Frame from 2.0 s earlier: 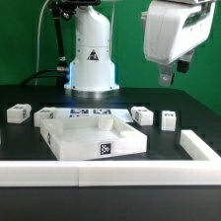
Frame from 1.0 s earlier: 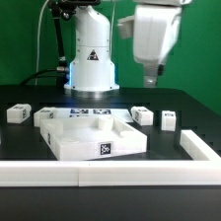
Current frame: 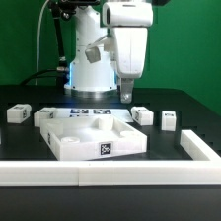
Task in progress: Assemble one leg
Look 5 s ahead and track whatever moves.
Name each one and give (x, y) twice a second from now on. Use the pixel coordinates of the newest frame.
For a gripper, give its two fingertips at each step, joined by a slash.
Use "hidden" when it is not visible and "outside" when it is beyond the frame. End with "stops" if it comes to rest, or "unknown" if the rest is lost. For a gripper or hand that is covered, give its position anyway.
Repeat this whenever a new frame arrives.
white square tabletop: (92, 136) (92, 136) (92, 136) (92, 136) (92, 136) (92, 136) (90, 137) (103, 139) (118, 142) (141, 147) (144, 149)
gripper: (125, 101)/(121, 96) (121, 108)/(114, 102) (107, 112)/(97, 106) (91, 122)/(82, 114) (87, 131)/(79, 121) (86, 131)/(79, 123) (83, 127)/(82, 126) (84, 127)/(83, 126) (113, 131)/(113, 130) (135, 136)/(134, 135) (138, 138)/(137, 137)

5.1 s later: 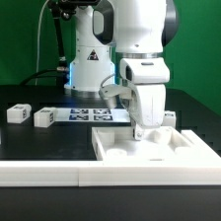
gripper: (138, 138)/(137, 137) (140, 142)/(133, 133) (141, 143)/(133, 132) (145, 120)/(140, 112) (140, 117)/(144, 111) (139, 119)/(161, 114) (140, 120)/(167, 116) (152, 118)/(183, 116) (157, 118)/(187, 117) (152, 116)/(182, 116) (155, 115)/(185, 115)

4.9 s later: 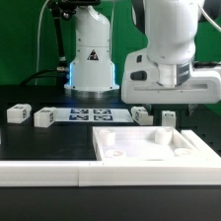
white table leg with tags: (169, 120) (169, 120) (169, 120) (169, 116) (169, 109) (170, 101) (172, 99) (179, 87) (183, 93) (187, 99) (187, 111)
gripper: (155, 115)/(185, 115) (153, 120)/(182, 121) (154, 123)/(183, 124) (162, 124)/(176, 124) (162, 123)/(175, 123) (164, 96)/(178, 96) (165, 101)/(179, 100) (171, 86)/(187, 85) (174, 88)/(190, 87) (181, 83)/(198, 81) (185, 99)/(201, 98)

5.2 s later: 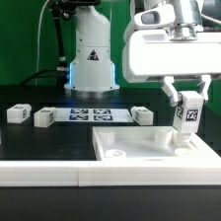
white table leg with tags: (188, 116) (187, 118) (186, 121) (187, 127) (188, 131) stops
gripper: (182, 104)/(199, 103) (181, 105)/(197, 104) (177, 110)/(195, 109) (182, 112)/(199, 112) (182, 119)/(199, 118) (175, 121)/(205, 120) (170, 120)/(208, 118) (173, 113)/(211, 110) (165, 118)/(204, 113) (164, 119)/(202, 114) (174, 118)/(192, 116)

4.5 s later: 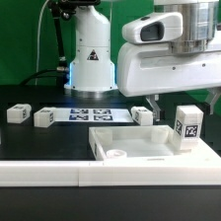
white square tabletop: (143, 149) (146, 149) (148, 148) stops
gripper: (164, 119)/(202, 114) (174, 118)/(192, 116) (179, 117)/(198, 117) (182, 117)/(200, 119) (184, 116)/(198, 120) (177, 114)/(208, 122) (169, 117)/(211, 119) (170, 119)/(211, 116) (168, 122)/(206, 116) (179, 120)/(196, 117) (178, 119)/(198, 119)

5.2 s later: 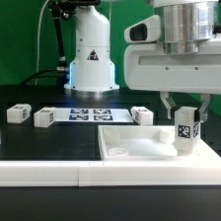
gripper: (179, 119)/(197, 121) (180, 118)/(192, 122) (172, 117)/(205, 123) (168, 117)/(211, 120) (168, 119)/(208, 118) (179, 119)/(197, 118) (181, 118)/(200, 120) (184, 118)/(200, 122) (186, 119)/(197, 123) (180, 117)/(205, 125) (171, 120)/(213, 123)

